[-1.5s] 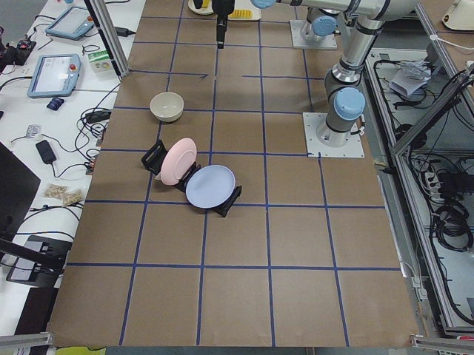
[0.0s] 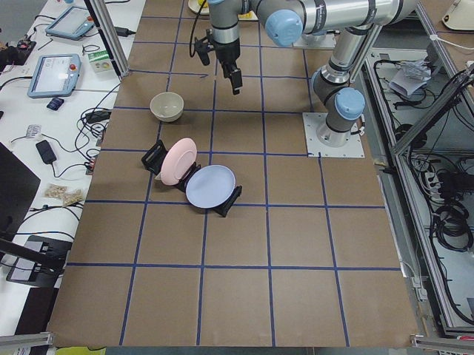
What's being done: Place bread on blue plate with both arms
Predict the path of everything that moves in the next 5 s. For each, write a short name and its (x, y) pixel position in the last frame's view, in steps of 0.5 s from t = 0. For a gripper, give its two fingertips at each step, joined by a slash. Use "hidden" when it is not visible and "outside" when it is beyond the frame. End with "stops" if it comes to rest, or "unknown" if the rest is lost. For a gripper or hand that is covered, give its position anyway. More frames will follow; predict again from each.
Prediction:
blue plate: (210, 186) (210, 186) (210, 186) (210, 186) (210, 186) (211, 184) (215, 177) (218, 169) (225, 148) (230, 113) (225, 84)
yellow ridged bread: (239, 13) (239, 13) (239, 13) (239, 13) (239, 13) (239, 12) (239, 8) (239, 4) (239, 2) hidden (231, 4)
left gripper: (236, 95)/(238, 91) (235, 138)/(237, 134) (233, 181)/(237, 177) (232, 202)/(236, 198) (231, 200)/(235, 196) (231, 196)/(235, 193) (234, 188)/(237, 185) (237, 180)/(240, 178) (243, 158)/(246, 156) (244, 122)/(247, 119) (236, 92)/(238, 90)
right gripper: outside outside outside (233, 13)/(233, 10) (234, 15)/(234, 11) (235, 15)/(235, 11) (235, 11)/(235, 7) (236, 6)/(236, 3) (236, 4)/(236, 1) outside (227, 5)/(227, 2)

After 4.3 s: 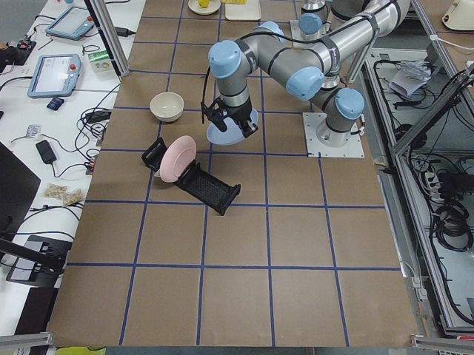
blue plate: (233, 126) (226, 90) (224, 81) (222, 75) stops
yellow ridged bread: hidden (232, 2) (228, 8) (224, 15) (222, 29) (223, 47) (223, 65) (224, 72) (224, 77) stops
left gripper: (248, 135)/(251, 133) (237, 98)/(240, 96) (234, 88)/(236, 86) (232, 82)/(233, 80) (230, 76)/(232, 74) (229, 70)/(230, 68) (228, 64)/(228, 61) (229, 58)/(229, 55) (229, 52)/(229, 49) stops
right gripper: outside (228, 4)/(228, 1) (224, 10)/(224, 7) (220, 16)/(220, 13) (219, 30)/(219, 27) (219, 48)/(219, 45) (219, 66)/(219, 62) (220, 71)/(220, 67) (220, 71)/(219, 67) (214, 58)/(214, 54) (210, 39)/(210, 35)

